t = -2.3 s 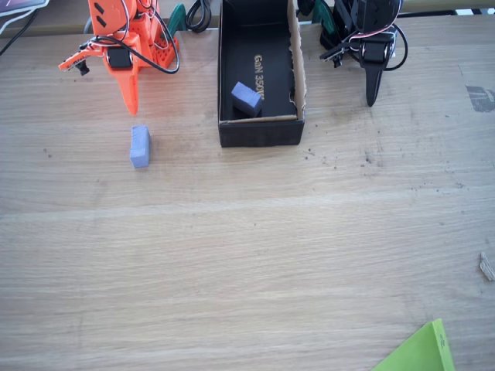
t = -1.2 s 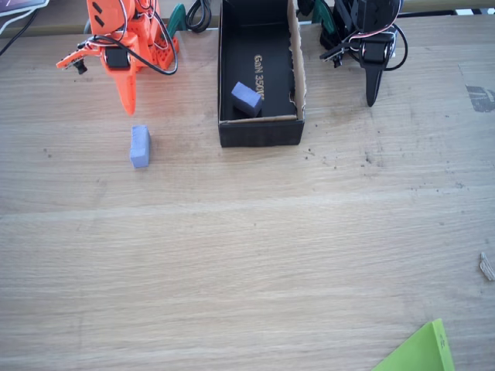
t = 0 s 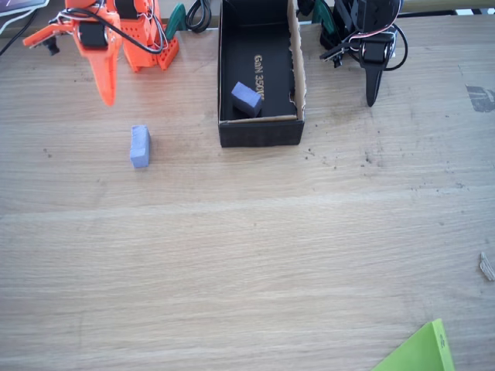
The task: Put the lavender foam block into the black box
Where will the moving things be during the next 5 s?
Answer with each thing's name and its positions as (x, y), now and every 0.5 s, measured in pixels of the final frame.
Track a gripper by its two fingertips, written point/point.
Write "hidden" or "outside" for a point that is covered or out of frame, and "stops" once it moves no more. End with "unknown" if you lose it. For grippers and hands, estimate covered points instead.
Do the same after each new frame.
left gripper: (109, 104)/(110, 105) (114, 110)/(115, 111) (122, 111)/(124, 113) (130, 112)/(131, 114) (132, 124)/(135, 124) (120, 122)/(123, 122) (113, 113)/(116, 113) (115, 111)/(120, 110) stops

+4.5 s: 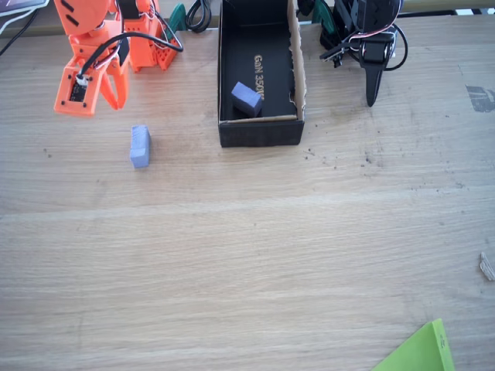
left gripper: (117, 109)/(121, 107) (118, 111)/(123, 110) (121, 109)/(126, 108) (127, 107)/(131, 106) (137, 107)/(142, 106) (134, 111)/(148, 113) (128, 114)/(154, 120) (125, 115)/(154, 122) (124, 116)/(150, 121) (122, 119)/(145, 119) (118, 120)/(138, 121)

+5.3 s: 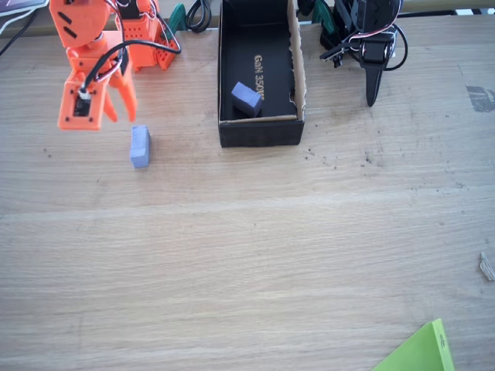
left gripper: (115, 121)/(133, 121) (119, 110)/(150, 102) (120, 108)/(158, 103) (123, 107)/(143, 105) (124, 107)/(140, 105) (125, 111)/(151, 106) (125, 120)/(158, 111) (120, 130)/(161, 122) (121, 134)/(161, 124) (126, 143)/(165, 132) (129, 148)/(159, 140)

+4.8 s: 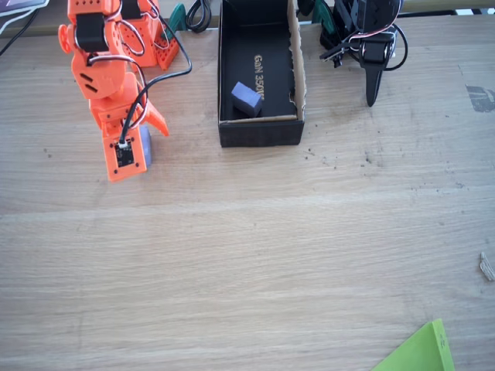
lavender foam block: (141, 146) (138, 147) (125, 105) (156, 86) (187, 66) (211, 41) (229, 11) (251, 17) (247, 50) stops
left gripper: (129, 147)/(168, 135) (129, 150)/(146, 148) (117, 108)/(133, 106) (154, 89)/(161, 84) (190, 70)/(190, 63) (217, 41)/(210, 35) (237, 5)/(224, 2) (258, 11)/(244, 8) (256, 8)/(218, 4) (252, 5)/(240, 4) outside

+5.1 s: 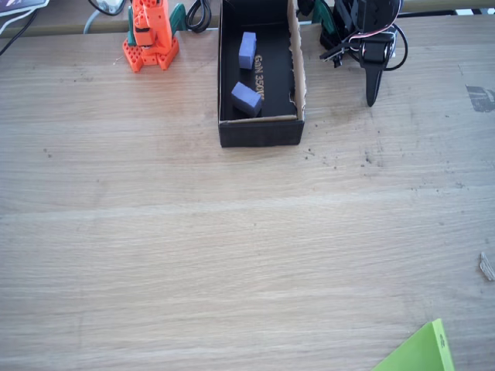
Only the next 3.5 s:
left gripper: outside outside (241, 46)/(237, 44) (208, 76)/(205, 74) (166, 113)/(166, 111) (125, 151)/(127, 148) (129, 137)/(131, 134) (134, 124)/(135, 121)

